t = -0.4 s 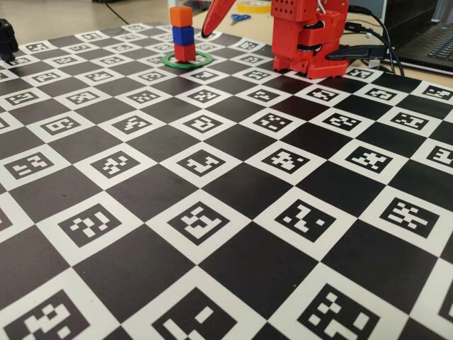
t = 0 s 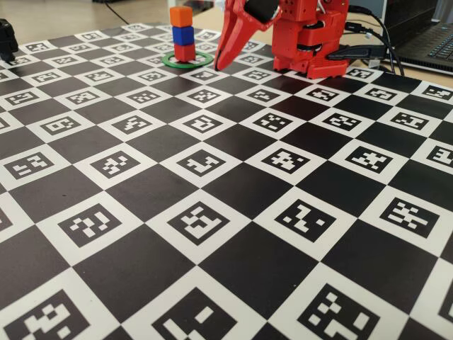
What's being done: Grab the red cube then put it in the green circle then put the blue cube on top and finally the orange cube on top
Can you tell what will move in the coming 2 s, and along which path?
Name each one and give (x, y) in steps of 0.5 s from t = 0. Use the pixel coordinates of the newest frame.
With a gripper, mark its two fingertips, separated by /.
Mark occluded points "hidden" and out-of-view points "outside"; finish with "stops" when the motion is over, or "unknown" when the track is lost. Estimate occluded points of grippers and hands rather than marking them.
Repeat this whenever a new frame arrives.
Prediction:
red robot gripper: (216, 69)/(219, 71) (239, 83)/(242, 84) (243, 84)/(247, 85) stops

